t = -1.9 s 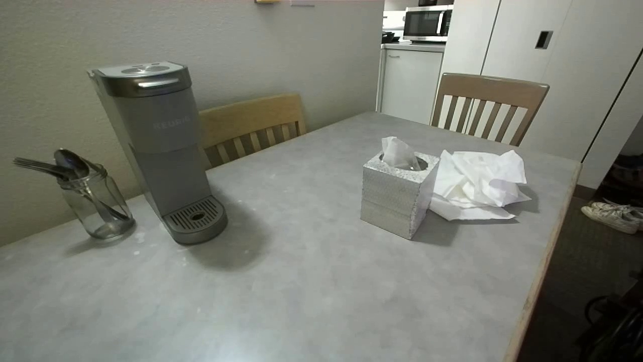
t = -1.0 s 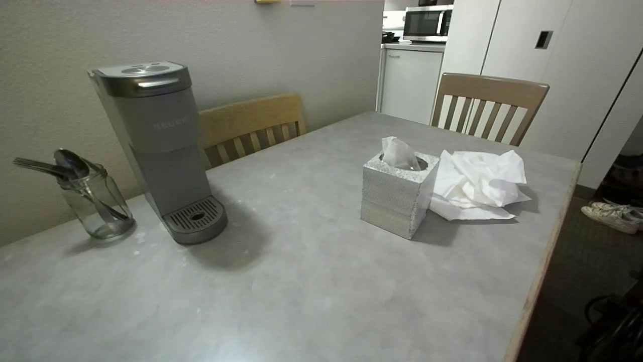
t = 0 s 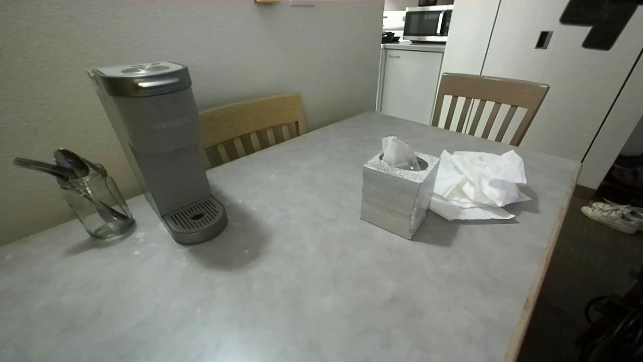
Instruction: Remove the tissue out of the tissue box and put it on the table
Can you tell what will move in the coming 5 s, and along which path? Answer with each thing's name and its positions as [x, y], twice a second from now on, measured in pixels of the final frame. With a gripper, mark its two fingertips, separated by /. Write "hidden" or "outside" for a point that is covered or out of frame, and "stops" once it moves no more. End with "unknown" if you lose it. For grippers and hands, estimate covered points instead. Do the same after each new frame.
gripper: [590, 45]/[574, 24] [575, 47]/[555, 26] [575, 47]/[555, 26] [541, 33]/[516, 12] [488, 32]/[461, 17] [454, 52]/[426, 44] [444, 68]/[421, 66] [445, 92]/[431, 94] [443, 96]/[430, 99] [439, 110]/[428, 116] [430, 128]/[424, 142]

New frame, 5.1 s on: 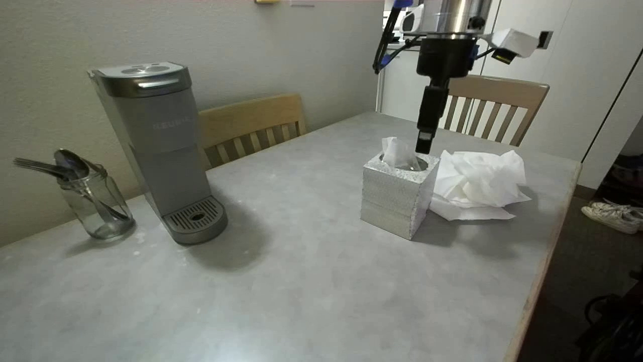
white tissue: [399, 154] [399, 154] [399, 154] [400, 156] [396, 157] [392, 157] [393, 135] [402, 133] [406, 153] [408, 164] [408, 163]
silver tissue box: [399, 194] [399, 194] [399, 194] [399, 194] [394, 197] [390, 197] [389, 172] [398, 173] [404, 194] [406, 206] [406, 206]
gripper: [427, 136]/[422, 151] [413, 149]/[411, 166] [396, 134]/[393, 151] [394, 149]/[392, 161] [390, 159]/[390, 163] [384, 152]/[384, 153] [386, 124]/[386, 124] [397, 122]/[397, 122] [402, 150]/[402, 150] [403, 161]/[402, 162] [405, 155]/[397, 160]

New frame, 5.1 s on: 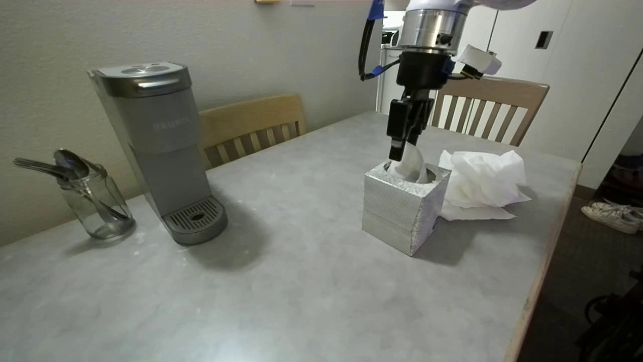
white tissue: [408, 163] [408, 163] [407, 163] [406, 161] [403, 153] [399, 143] [394, 115] [392, 88] [400, 71] [418, 61] [447, 72]
silver tissue box: [406, 206] [406, 206] [405, 205] [404, 205] [402, 203] [399, 201] [392, 198] stops
gripper: [407, 152]/[396, 159] [407, 152]/[396, 158] [402, 155]/[400, 156] [400, 149]/[400, 149] [397, 138]/[397, 138] [392, 119]/[392, 119] [386, 67]/[386, 68] [387, 25]/[387, 25] [400, 1]/[400, 1] [425, 2]/[424, 2] [458, 21]/[458, 21]

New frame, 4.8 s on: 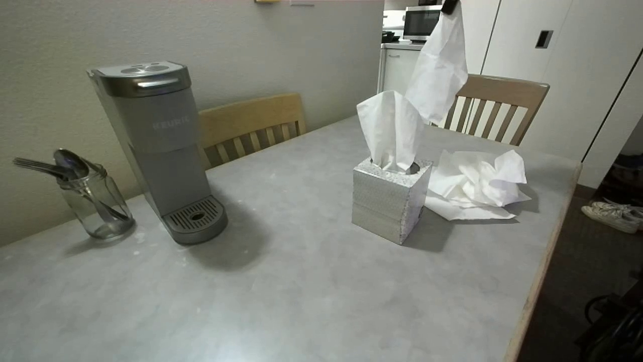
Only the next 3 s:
white tissue: [439, 65] [458, 81] [461, 111] [462, 141] [461, 159] stops
gripper: [448, 12]/[447, 12] [464, 39]/[464, 40] [468, 97]/[468, 97] [473, 137]/[473, 137] [478, 153]/[474, 155] [481, 115]/[461, 119] [498, 74]/[463, 76]

